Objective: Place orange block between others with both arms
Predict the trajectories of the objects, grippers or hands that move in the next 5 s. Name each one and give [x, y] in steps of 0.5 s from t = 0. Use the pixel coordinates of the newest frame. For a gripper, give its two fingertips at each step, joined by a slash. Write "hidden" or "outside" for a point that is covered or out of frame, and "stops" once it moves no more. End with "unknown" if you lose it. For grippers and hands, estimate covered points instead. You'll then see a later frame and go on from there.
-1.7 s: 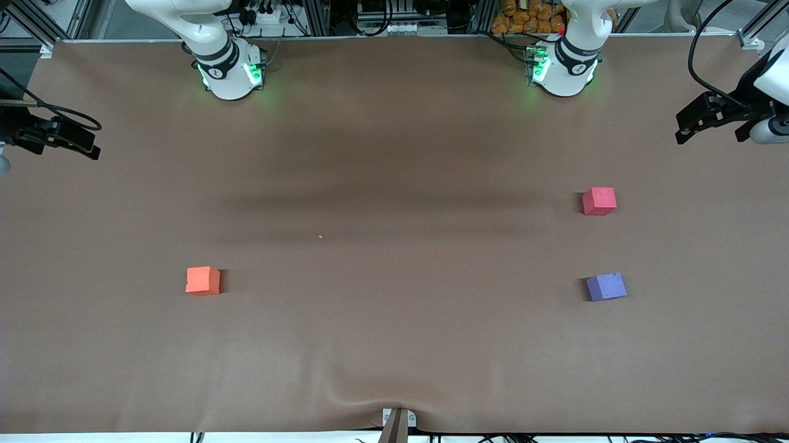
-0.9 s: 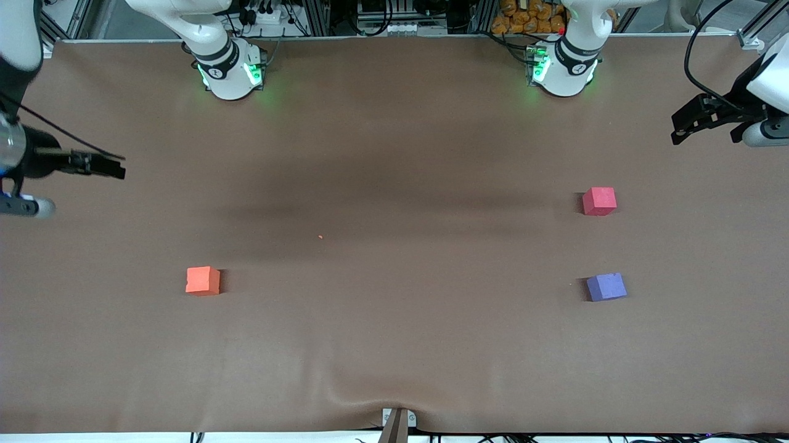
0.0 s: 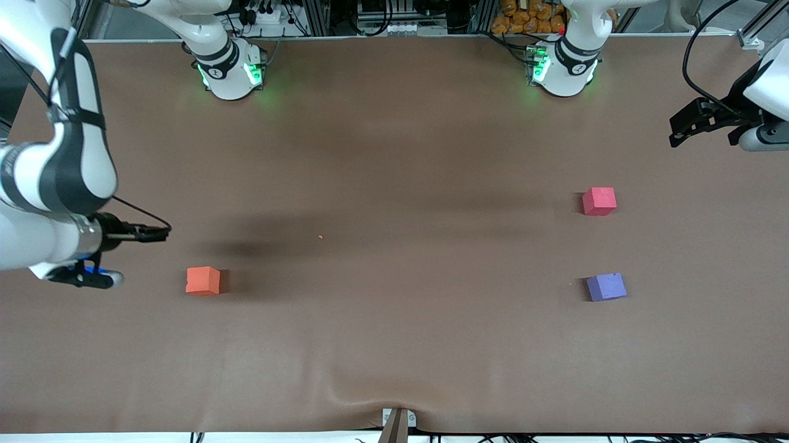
orange block: [203, 281] [203, 281] [203, 281] [203, 281] [204, 281] [225, 274] [284, 254] [342, 234] [373, 226] [393, 223] [402, 223]
robot's left gripper: [673, 143]/[727, 141] [671, 146]/[724, 144] [671, 145]/[724, 143] [667, 145]/[720, 143] [668, 145]/[721, 143] [681, 145]/[735, 141] [691, 143]/[746, 139] [692, 141]/[749, 138] [705, 138]/[761, 132] [714, 141]/[771, 133] [696, 148]/[751, 142]
robot's right gripper: [127, 226]/[165, 231] [152, 253]/[187, 258] [181, 276]/[215, 278] [180, 281]/[215, 281] [184, 282]/[218, 280] [190, 282]/[216, 281] [219, 276]/[238, 278] [324, 234]/[342, 237] [389, 210]/[406, 212] [393, 215]/[410, 218] [377, 219]/[407, 225]

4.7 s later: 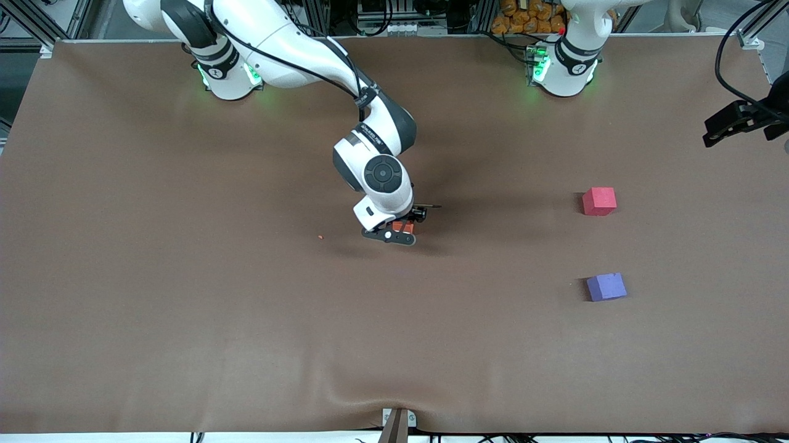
robot's left gripper: [707, 143]/[763, 136] [680, 155]/[734, 151] [637, 184]/[686, 178] [562, 207]/[606, 199] [483, 210]/[524, 201] [446, 221]/[485, 215] [427, 215]/[463, 212] [399, 216]/[433, 216] [389, 218]/[418, 219] [389, 217]/[416, 219] [392, 220]/[411, 221]
robot's right gripper: [392, 216]/[411, 220] [354, 226]/[387, 235] [242, 255]/[279, 262] [138, 257]/[177, 258] [49, 212]/[91, 208] [42, 163]/[84, 165] [30, 155]/[81, 155] [29, 159]/[81, 157] [35, 165]/[86, 162] stops

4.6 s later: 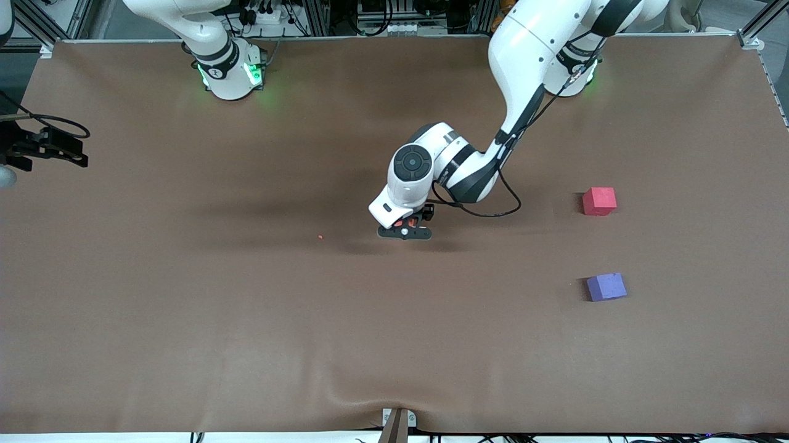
orange block: [402, 223] [412, 230] [421, 236] [486, 248] [563, 252] [592, 251] [614, 248] [617, 246] [610, 246] stops
robot's left gripper: [389, 218]/[416, 219] [392, 220]/[411, 222] [407, 237]/[425, 238] [482, 249]/[502, 248] [559, 249]/[580, 248] [589, 249]/[609, 248] [610, 246]/[629, 246] [610, 242]/[627, 243] [604, 242]/[622, 243] [598, 244]/[615, 245] [595, 244]/[615, 245]
robot's right gripper: [33, 166]/[85, 162] [38, 170]/[89, 165] [38, 176]/[88, 172] [40, 176]/[90, 173] [41, 176]/[91, 173] [44, 176]/[93, 174] [43, 179]/[91, 177] [41, 181]/[89, 181] stops

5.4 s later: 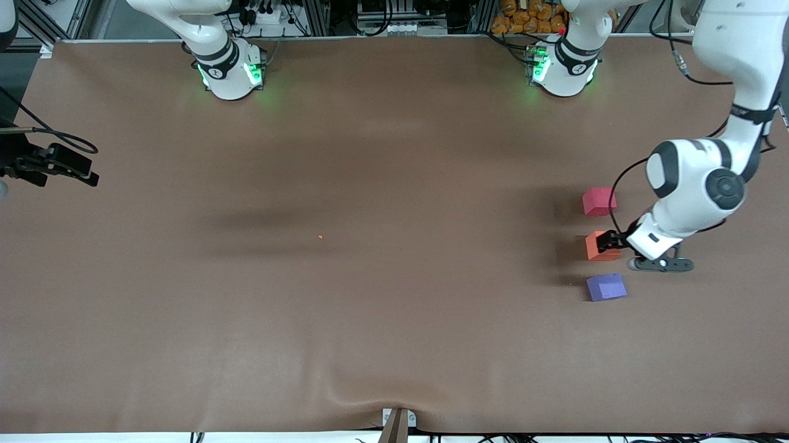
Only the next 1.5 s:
robot's left gripper: [600, 250]/[634, 251] [678, 240]/[725, 240] [714, 208]/[770, 208] [691, 157]/[747, 157]

